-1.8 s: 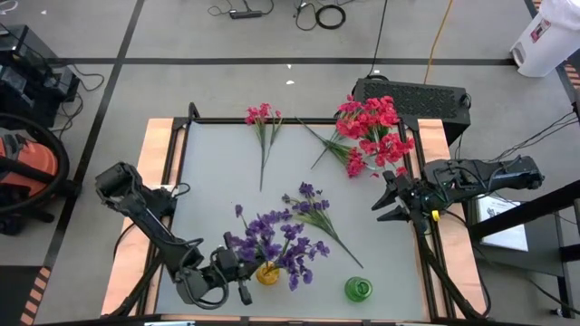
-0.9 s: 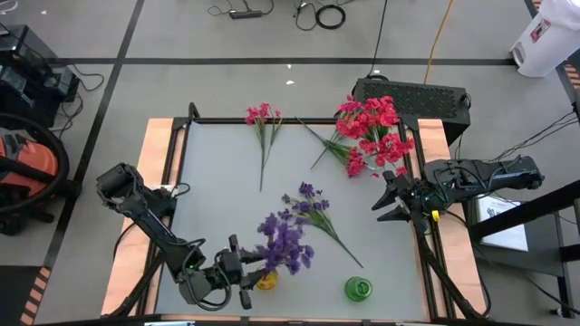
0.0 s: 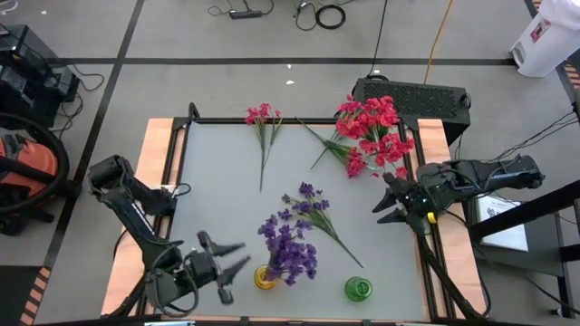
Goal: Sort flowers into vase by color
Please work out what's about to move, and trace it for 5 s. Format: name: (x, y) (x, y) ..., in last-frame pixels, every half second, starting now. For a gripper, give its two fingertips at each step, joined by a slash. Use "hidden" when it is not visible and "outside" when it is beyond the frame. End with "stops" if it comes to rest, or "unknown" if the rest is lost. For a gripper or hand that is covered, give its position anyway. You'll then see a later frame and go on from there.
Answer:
robot's left gripper: (245, 245)/(251, 258) (246, 223)/(254, 233) (255, 221)/(263, 232) (255, 221)/(263, 232) (255, 221)/(263, 232) (255, 221)/(263, 232) (255, 221)/(263, 232) (255, 221)/(263, 232) (255, 221)/(263, 232) (257, 223)/(264, 234) (258, 225)/(265, 236)
robot's right gripper: (377, 222)/(373, 213) (362, 221)/(360, 212) (344, 232)/(343, 223) (337, 227)/(338, 218) (330, 228)/(332, 219) (330, 229)/(332, 220) (326, 231)/(329, 223) (330, 232)/(333, 225) (332, 240)/(335, 232) (334, 244)/(337, 237) (334, 244)/(337, 238)

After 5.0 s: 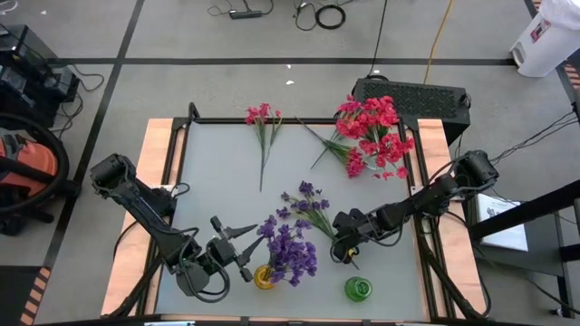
purple flower sprig with green leaves: (314, 216) (307, 224) (305, 213) (307, 199) (312, 183) (317, 167) (322, 161) (328, 161) (331, 163) (320, 168) (323, 163)
robot's left gripper: (258, 225)/(265, 236) (259, 226)/(265, 237) (259, 226)/(265, 237) (259, 226)/(265, 237) (260, 222)/(267, 233) (279, 204)/(285, 216) (270, 202)/(273, 215) (277, 178)/(275, 193) (307, 166)/(304, 179) (327, 177)/(322, 189) (327, 183)/(322, 196)
robot's right gripper: (334, 244)/(337, 238) (336, 241)/(336, 240) (333, 234)/(333, 234) (330, 217)/(330, 217) (338, 190)/(338, 190) (340, 189)/(340, 189) (340, 193)/(340, 193) (342, 193)/(342, 193) (342, 192)/(342, 192) (333, 195)/(333, 195) (335, 193)/(335, 193)

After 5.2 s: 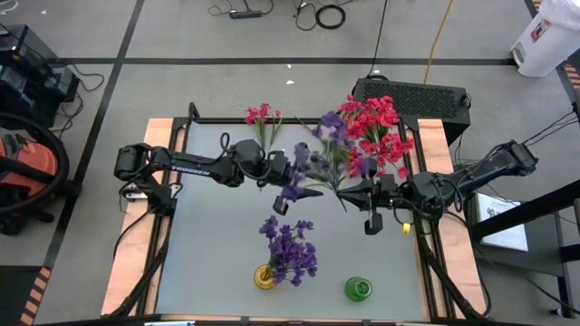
purple flower sprig with green leaves: (328, 159) (321, 163) (315, 165) (311, 160) (288, 153) (252, 169) (232, 196) (230, 216) (237, 231) (241, 241) (251, 248)
robot's left gripper: (327, 182)/(322, 195) (328, 180)/(323, 193) (326, 186)/(325, 189) (326, 186)/(326, 186) (305, 172)/(305, 172) (260, 189)/(260, 189) (241, 215)/(241, 216) (239, 234)/(239, 234) (247, 247)/(247, 247) (253, 260)/(253, 260) (258, 265)/(258, 265)
robot's right gripper: (337, 192)/(337, 192) (330, 198)/(330, 198) (329, 198)/(329, 197) (329, 205)/(329, 193) (340, 213)/(339, 196) (347, 226)/(344, 210) (349, 230)/(346, 214) stops

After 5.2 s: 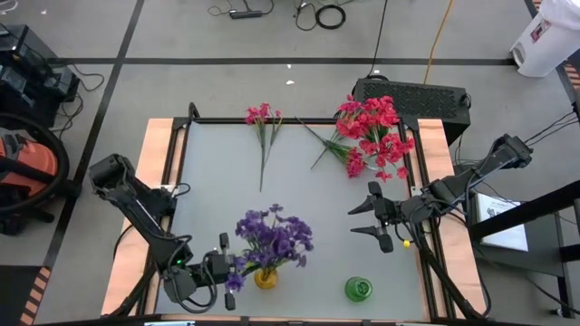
purple flower sprig with green leaves: (256, 250) (260, 253) (260, 257) (259, 260) (249, 272) (244, 272) (243, 275) (243, 275) (242, 276) stops
robot's left gripper: (262, 266)/(262, 266) (264, 270)/(264, 270) (264, 274)/(264, 276) (263, 270)/(264, 279) (254, 277)/(254, 292) (245, 276)/(244, 293) (242, 283)/(238, 300) (239, 291)/(234, 308) (235, 286)/(231, 305) (234, 211)/(240, 226) (231, 150)/(242, 159)
robot's right gripper: (351, 230)/(348, 215) (351, 230)/(348, 215) (353, 235)/(350, 220) (359, 245)/(353, 230) (359, 245)/(353, 230) (358, 245)/(353, 230) (358, 245)/(353, 230) (358, 245)/(353, 230) (358, 245)/(353, 230) (356, 247)/(351, 232) (352, 250)/(348, 235)

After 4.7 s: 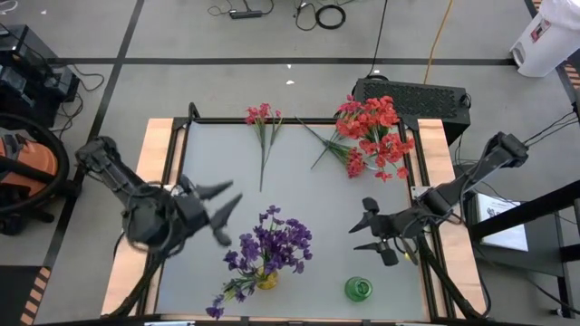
pink-red flower sprig: (264, 137) (264, 137) (264, 137) (264, 137) (264, 137) (264, 137) (264, 137) (264, 137) (265, 136) (269, 134) (274, 124)
robot's left gripper: (234, 182)/(243, 195) (234, 137)/(246, 145) (244, 134)/(254, 138) (255, 144)/(264, 147) (258, 151)/(267, 153) (259, 145)/(268, 147) (259, 143)/(268, 144) (259, 147)/(268, 148) (262, 149)/(266, 150) (266, 152)/(266, 152) (269, 139)/(269, 139)

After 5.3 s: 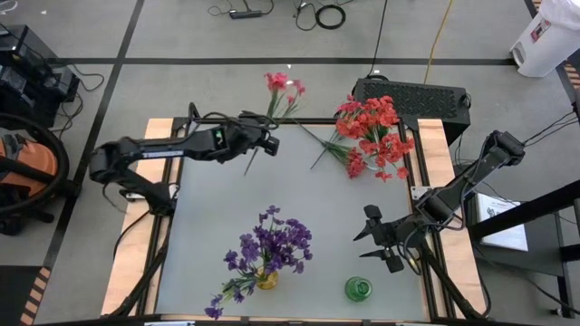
pink-red flower sprig: (276, 110) (284, 92) (313, 118) (336, 153) (343, 168) (335, 179) (354, 180) (361, 185) (360, 184) (364, 183) (373, 181)
robot's left gripper: (268, 128)/(268, 128) (278, 109)/(279, 109) (300, 144)/(300, 145) (319, 170)/(319, 171) (321, 181)/(321, 182) (321, 188)/(321, 189) (338, 187)/(338, 188) (338, 196)/(337, 197) (337, 198)/(337, 199) (337, 199)/(336, 202) (339, 194)/(336, 205)
robot's right gripper: (360, 256)/(354, 241) (360, 256)/(354, 241) (353, 249)/(349, 234) (344, 227)/(344, 210) (347, 204)/(349, 186) (343, 207)/(342, 189) (340, 200)/(341, 182) (339, 197)/(340, 180) (339, 191)/(340, 188) (339, 189)/(339, 189) (352, 179)/(352, 179)

